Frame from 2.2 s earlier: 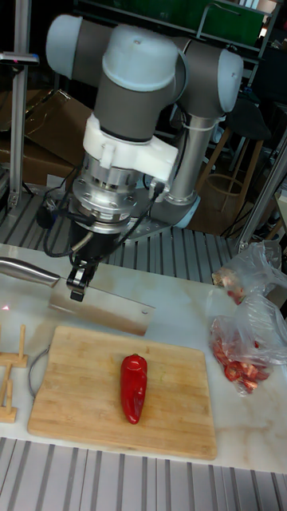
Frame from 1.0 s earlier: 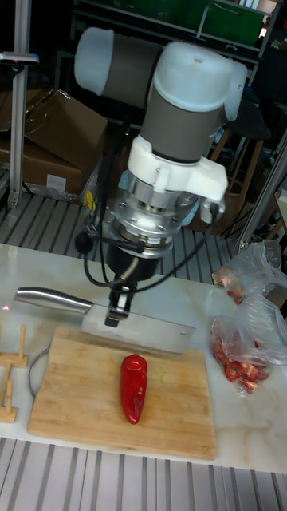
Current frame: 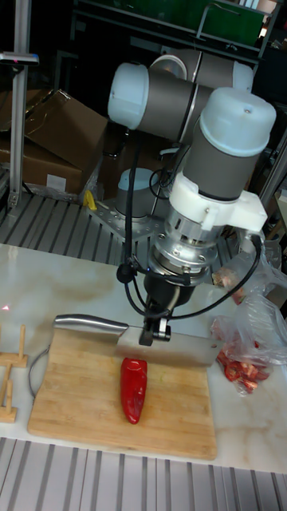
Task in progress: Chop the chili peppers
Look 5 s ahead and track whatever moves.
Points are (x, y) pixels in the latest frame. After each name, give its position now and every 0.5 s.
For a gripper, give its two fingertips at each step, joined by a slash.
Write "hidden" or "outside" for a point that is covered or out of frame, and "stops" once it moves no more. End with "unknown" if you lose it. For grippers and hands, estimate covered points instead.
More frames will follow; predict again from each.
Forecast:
steel cleaver: (147, 342) (150, 348) (150, 355) (142, 361) (139, 360) (140, 355) (140, 351) (143, 363) (145, 375) (147, 385) (147, 389)
black two-finger gripper: (145, 345)/(147, 341) (147, 351)/(149, 347) (148, 358)/(150, 354) (141, 363)/(142, 359) (138, 363)/(140, 358) (139, 358)/(141, 354) (140, 354)/(142, 350) (142, 366)/(143, 363) (143, 379)/(145, 375) (144, 389)/(146, 385) (144, 393)/(146, 389)

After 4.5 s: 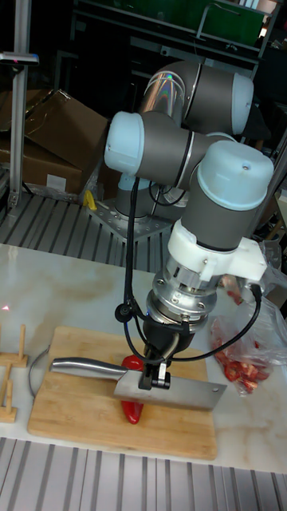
steel cleaver: (147, 385) (147, 389) (145, 391) (144, 391) (142, 391) (141, 392) (140, 393) stops
black two-finger gripper: (144, 389)/(146, 385) (144, 393)/(146, 389) (143, 395)/(145, 391) (141, 395)/(143, 391) (140, 395)/(142, 392) (138, 396)/(140, 392) (137, 397)/(139, 393) stops

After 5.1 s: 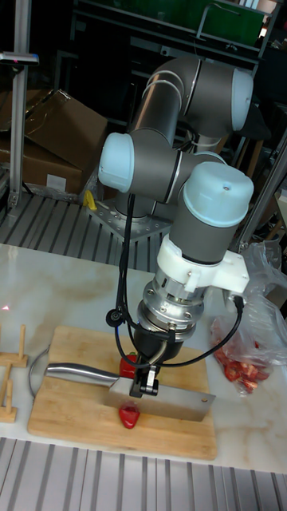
steel cleaver: (138, 393) (138, 392) (138, 391) (138, 388) stops
red chili pepper: (130, 388) (131, 387) (131, 387) (131, 384) stops
black two-finger gripper: (135, 396)/(137, 393) (136, 396)/(138, 392) (136, 395)/(138, 391) (136, 393)/(137, 389) stops

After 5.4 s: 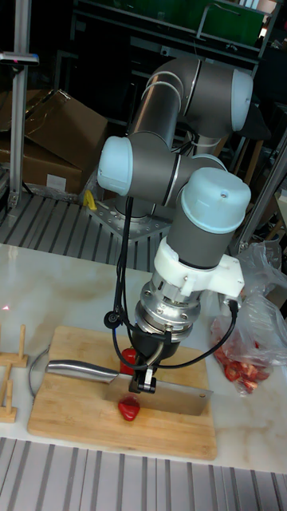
steel cleaver: (136, 388) (129, 389) (121, 389) (123, 389) (126, 389) (127, 390) (126, 389) (119, 388) (116, 388) (117, 388) (123, 388)
red chili pepper: (130, 383) (130, 383) (130, 383) (133, 383) (135, 383) (137, 383) (136, 383) (130, 382) (129, 382) (129, 381) (129, 378)
black two-finger gripper: (135, 392)/(136, 389) (127, 392)/(129, 389) (120, 392)/(122, 388) (122, 392)/(123, 389) (123, 393)/(125, 389) (125, 393)/(127, 390) (124, 393)/(126, 390) (117, 392)/(119, 389) (113, 392)/(115, 388) (115, 392)/(116, 388) (121, 392)/(122, 389)

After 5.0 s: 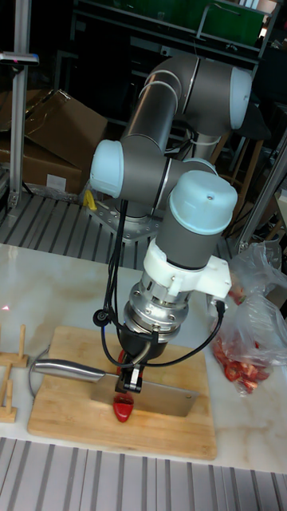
steel cleaver: (123, 388) (126, 387) (128, 380) (130, 364) (132, 356) (134, 360) (135, 364) (135, 366) (135, 366) (134, 365) (135, 363)
black two-finger gripper: (121, 392)/(122, 389) (123, 391)/(125, 387) (125, 384)/(127, 380) (127, 367)/(129, 364) (129, 359)/(131, 356) (131, 363)/(133, 360) (132, 368)/(134, 364) (133, 370)/(135, 366) (132, 370)/(134, 366) (132, 369)/(134, 366) (132, 367)/(134, 363)

